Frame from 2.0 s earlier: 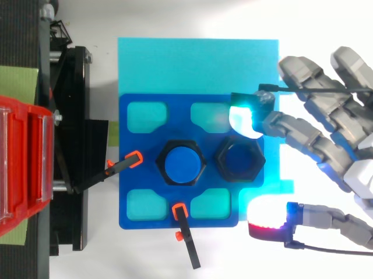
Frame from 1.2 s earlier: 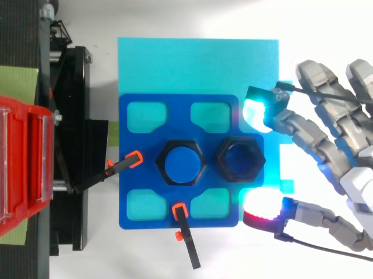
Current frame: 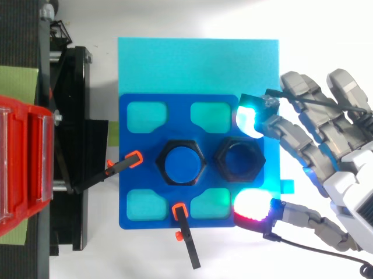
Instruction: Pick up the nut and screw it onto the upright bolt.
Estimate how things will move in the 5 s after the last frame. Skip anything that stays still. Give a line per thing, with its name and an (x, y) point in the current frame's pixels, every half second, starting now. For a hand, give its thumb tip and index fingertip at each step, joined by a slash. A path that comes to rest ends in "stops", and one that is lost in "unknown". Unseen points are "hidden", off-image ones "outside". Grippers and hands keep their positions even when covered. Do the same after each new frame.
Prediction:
black hex nut: (240, 159) (240, 159) (240, 159) (240, 159) (240, 159) (240, 159) (240, 159) (240, 161) (241, 164) (240, 169) (237, 176)
five-fingered robot hand: (244, 202)/(246, 124) (245, 199)/(249, 122) (244, 198)/(250, 122) (243, 199)/(248, 123) (243, 200)/(248, 124) (243, 201)/(247, 125) (243, 202)/(246, 128) (243, 202)/(247, 129) (242, 203)/(251, 134) (241, 207)/(252, 140) (239, 213)/(248, 147)

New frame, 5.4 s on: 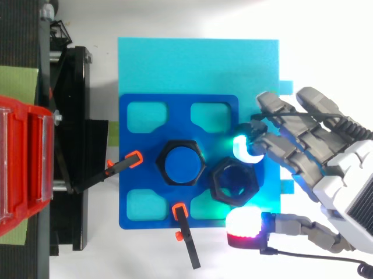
black hex nut: (234, 181) (239, 184) (244, 187) (231, 188) (206, 189) (181, 189) (172, 185) (175, 178) (177, 171) (177, 170) (183, 164)
five-fingered robot hand: (237, 219)/(245, 152) (244, 222)/(248, 152) (252, 225)/(252, 152) (244, 227)/(236, 151) (224, 229)/(207, 150) (204, 230)/(178, 148) (197, 225)/(168, 144) (198, 216)/(170, 139) (199, 207)/(173, 134) (199, 205)/(173, 132) (203, 198)/(180, 127)

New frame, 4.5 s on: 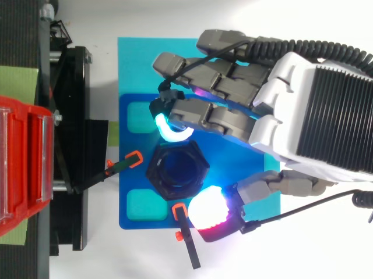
black hex nut: (177, 170) (183, 164) (185, 164) (184, 166) (184, 167) stops
five-fingered robot hand: (199, 205)/(173, 132) (203, 198)/(180, 127) (205, 198)/(184, 127) (205, 199)/(183, 128) (201, 207)/(166, 129) (198, 214)/(149, 129) (189, 242)/(118, 151) (182, 241)/(132, 164) (183, 232)/(143, 159) (186, 217)/(152, 151) (186, 205)/(158, 147)

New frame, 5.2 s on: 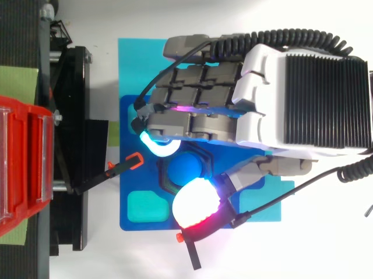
five-fingered robot hand: (186, 202)/(160, 146) (191, 173)/(175, 125) (197, 154)/(175, 104) (194, 167)/(134, 102) (186, 198)/(117, 132) (189, 210)/(131, 152) (192, 207)/(145, 153) (193, 203)/(153, 150) (195, 194)/(161, 140) (196, 187)/(171, 134) (202, 174)/(179, 126)

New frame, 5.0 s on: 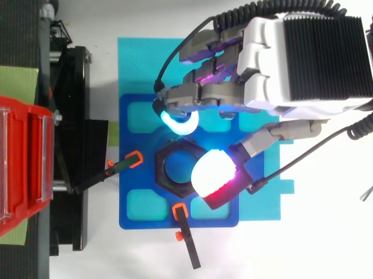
five-fingered robot hand: (203, 173)/(180, 125) (208, 156)/(178, 102) (203, 183)/(131, 116) (199, 191)/(135, 129) (194, 200)/(139, 142) (194, 198)/(146, 144) (199, 181)/(158, 131) (204, 163)/(171, 117) (205, 161)/(167, 114) (198, 182)/(140, 128) (191, 203)/(112, 141)

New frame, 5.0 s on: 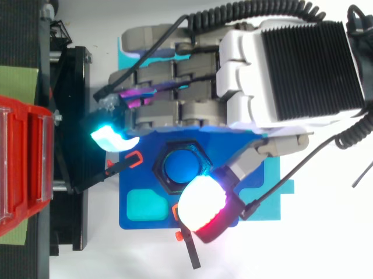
five-fingered robot hand: (191, 203)/(112, 141) (191, 216)/(136, 161) (193, 202)/(150, 149) (200, 173)/(161, 121) (208, 158)/(145, 103) (205, 184)/(125, 126) (200, 213)/(116, 154) (203, 206)/(131, 150) (207, 200)/(145, 146) (213, 186)/(156, 135) (220, 168)/(166, 119)

